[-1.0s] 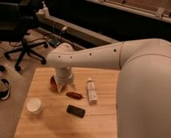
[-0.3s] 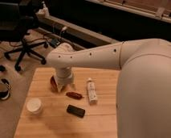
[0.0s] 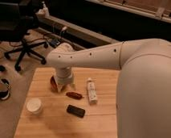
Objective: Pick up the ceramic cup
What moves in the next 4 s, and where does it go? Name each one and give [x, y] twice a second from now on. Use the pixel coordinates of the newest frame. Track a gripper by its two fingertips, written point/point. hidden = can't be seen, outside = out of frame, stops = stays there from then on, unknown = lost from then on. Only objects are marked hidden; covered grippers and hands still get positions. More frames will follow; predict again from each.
white ceramic cup: [34, 107] [34, 107] [34, 107] [34, 107] [34, 107] [34, 107] [34, 107] [35, 105] [35, 92]
robot's right gripper: [61, 91]/[77, 89] [61, 91]/[77, 89] [61, 91]/[77, 89] [60, 91]/[76, 89] [43, 102]/[59, 92] [33, 108]/[47, 95] [35, 106]/[46, 96] [42, 105]/[44, 104] [42, 92]/[43, 91]

